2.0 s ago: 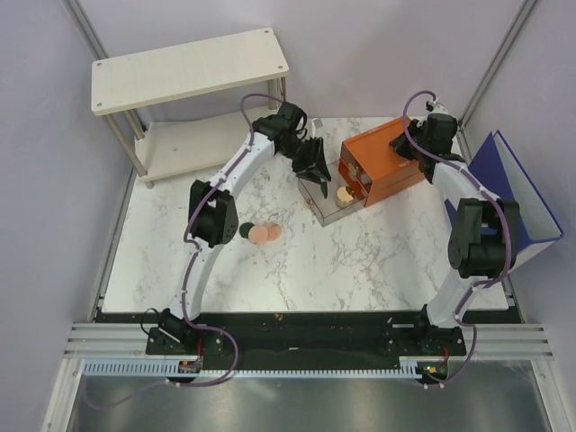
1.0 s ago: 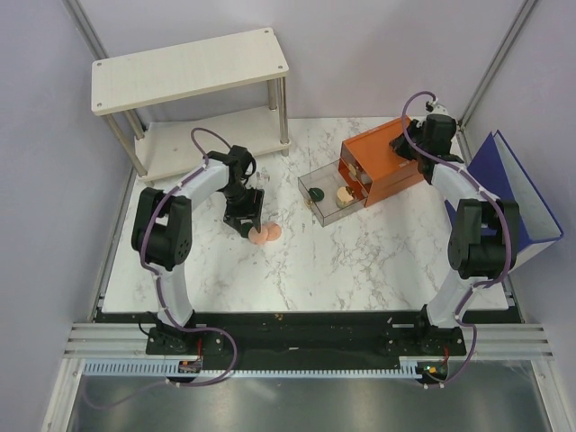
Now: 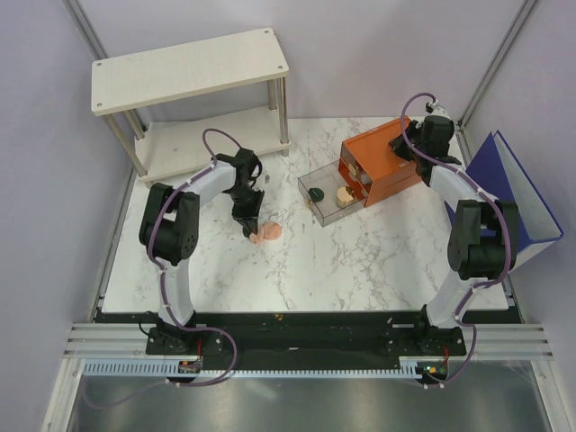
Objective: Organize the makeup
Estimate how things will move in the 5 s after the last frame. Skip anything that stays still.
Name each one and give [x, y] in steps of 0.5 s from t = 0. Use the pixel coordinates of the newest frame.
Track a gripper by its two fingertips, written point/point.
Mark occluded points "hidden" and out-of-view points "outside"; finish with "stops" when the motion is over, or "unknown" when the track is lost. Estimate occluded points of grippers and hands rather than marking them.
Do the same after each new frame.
peach round puff: [256, 235] [290, 188] [319, 196] [326, 207] stops
peach round puff: [271, 230] [271, 230] [271, 230] [271, 230] [271, 230] [271, 229] [280, 216] [316, 186] [325, 202] [329, 209] [329, 209]
robot's left gripper: [255, 233]/[256, 233] [282, 182]/[283, 182] [315, 181]/[327, 178] [277, 190]/[291, 187] [260, 222]/[273, 222] [266, 229]/[271, 229] [278, 213]/[279, 213] [312, 184]/[315, 184] [312, 188]/[320, 188] [247, 211]/[259, 209] [242, 227]/[255, 226]

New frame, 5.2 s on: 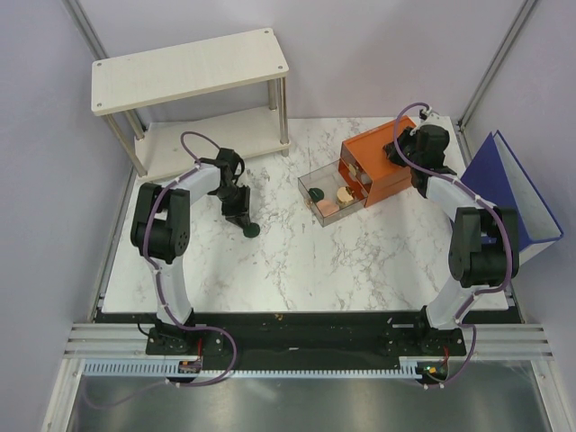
dark green round puff: [316, 193] [316, 193] [316, 193] [316, 193] [316, 193] [316, 193] [320, 192] [329, 186] hidden hidden hidden
dark green round puff: [251, 230] [264, 220] [298, 183] [330, 185] [333, 183] [333, 183] [336, 181] [346, 176] hidden hidden hidden
peach round puff: [326, 207] [326, 207] [326, 207] [326, 207] [326, 207] [326, 207] [330, 205] [340, 200] hidden hidden hidden
peach round puff: [329, 209] [329, 209] [329, 209] [329, 209] [329, 209] [329, 209] [333, 207] [344, 202] hidden hidden hidden
cream round puff: [345, 194] [345, 194] [345, 194] [345, 194] [345, 194] [345, 194] [348, 193] [357, 189] hidden hidden hidden
clear plastic drawer: [332, 193] [332, 193] [332, 193] [332, 193] [332, 193] [332, 193] [336, 191] [353, 183] [373, 174] stops
robot's left gripper: [245, 228]/[250, 227] [261, 219]/[261, 219] [294, 178]/[295, 177] [316, 177]/[326, 171] [285, 199]/[305, 187] [296, 195]/[300, 191] [304, 194]/[304, 194] [330, 188]/[330, 188] [352, 185]/[352, 185] [289, 173]/[302, 153] [264, 184]/[286, 175]
robot's right gripper: [384, 153]/[384, 153] [384, 153]/[384, 153] [384, 153]/[384, 153] [384, 154]/[384, 154] [383, 154]/[383, 154] [383, 154]/[383, 154] [383, 154]/[383, 154] [383, 154]/[383, 154] [384, 154]/[384, 154] [385, 152]/[385, 152] [373, 162]/[393, 167]

